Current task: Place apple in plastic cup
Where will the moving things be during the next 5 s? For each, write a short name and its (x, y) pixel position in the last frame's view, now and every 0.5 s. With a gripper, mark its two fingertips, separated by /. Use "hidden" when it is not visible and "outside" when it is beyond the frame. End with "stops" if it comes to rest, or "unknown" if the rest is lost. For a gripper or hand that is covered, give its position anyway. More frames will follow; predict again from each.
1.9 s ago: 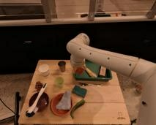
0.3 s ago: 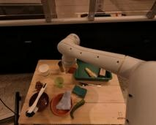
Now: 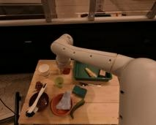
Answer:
red apple: (66, 71) (63, 73) (61, 76) (60, 76) (59, 77) (59, 77) (58, 77) (57, 77) (57, 78) (59, 80) (59, 80)
robot's right gripper: (65, 74)/(63, 74) (61, 77)/(59, 77) (59, 78)/(58, 79) (58, 79)/(57, 80) (58, 80)/(56, 81) (57, 80)/(56, 81) (58, 80)/(54, 81) (62, 79)/(49, 82) (64, 78)/(48, 83) stops

